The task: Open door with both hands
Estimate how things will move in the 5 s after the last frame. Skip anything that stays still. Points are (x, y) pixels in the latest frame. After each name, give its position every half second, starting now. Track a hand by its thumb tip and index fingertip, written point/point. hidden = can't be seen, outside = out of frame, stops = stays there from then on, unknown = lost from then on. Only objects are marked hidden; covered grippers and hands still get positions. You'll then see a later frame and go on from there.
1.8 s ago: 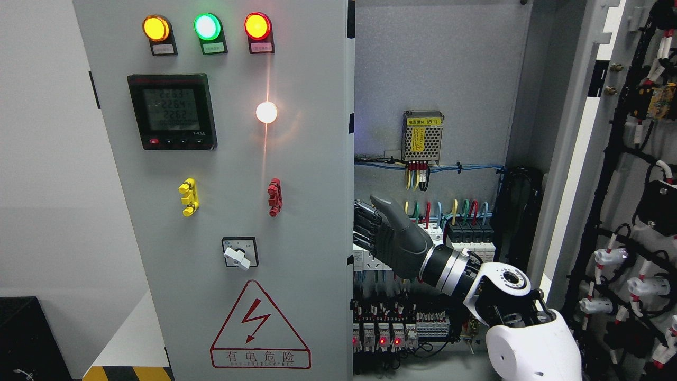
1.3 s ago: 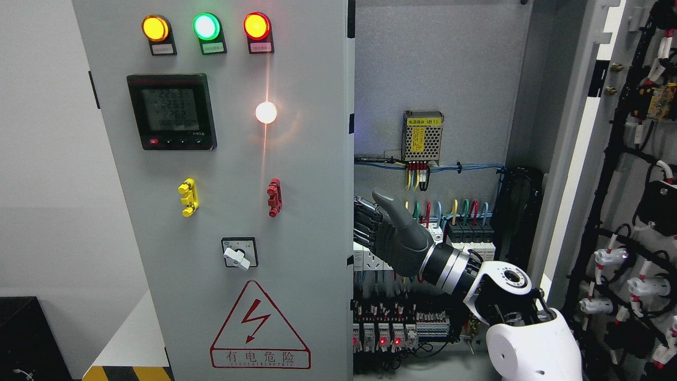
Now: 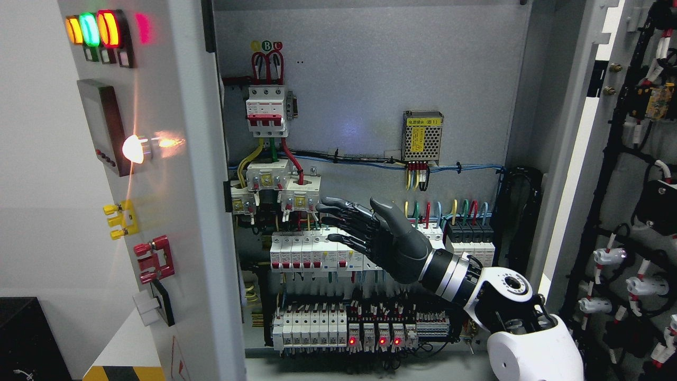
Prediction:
grey cabinet door with indicator lights, meter and warning sign: (165, 184) (141, 184) (117, 184) (93, 184) (92, 184) (91, 184) (88, 185) (82, 187) (75, 191) (66, 198) (62, 204)
right robot hand: (371, 199)/(320, 200) (354, 229)/(303, 230) (337, 259)/(285, 261) (320, 289)/(267, 291) (294, 316)/(239, 322) (269, 344)/(212, 353) (258, 362)/(202, 370) (259, 373)/(203, 376) (259, 380)/(204, 380) outside outside

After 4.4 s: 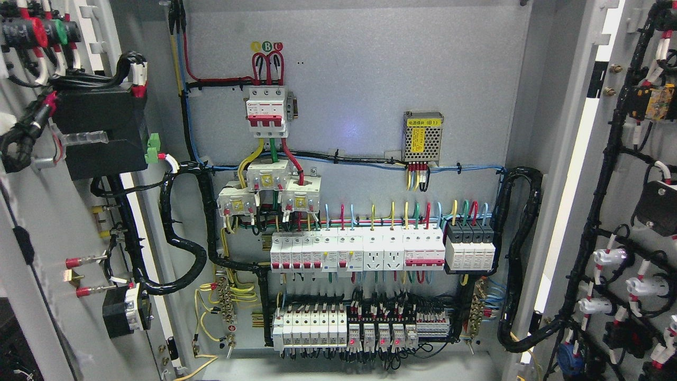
right robot hand: outside outside outside outside outside (289, 369)/(235, 367) (362, 359)/(320, 344) (412, 367)/(375, 348) (473, 377)/(438, 354) (528, 380)/(496, 357) (575, 376)/(540, 351)

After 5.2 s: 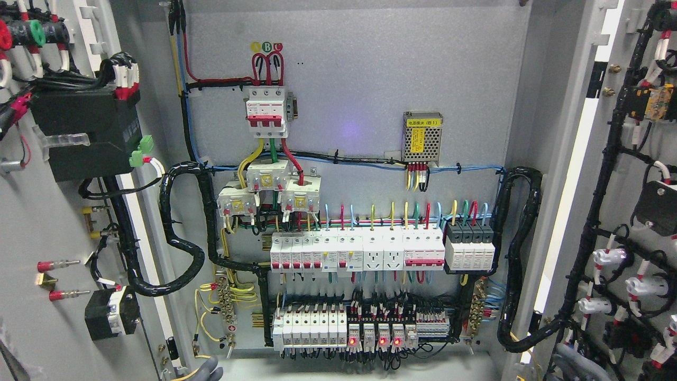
left robot hand: (182, 380)/(215, 361) (143, 380)/(174, 361) (104, 380)/(133, 362) (65, 380)/(93, 360) (26, 379)/(49, 356) (0, 377)/(17, 352) outside outside outside outside outside
right robot hand: (592, 374)/(556, 347) (623, 372)/(590, 345) (654, 371)/(624, 343) (673, 370)/(644, 342) outside outside outside outside outside outside outside

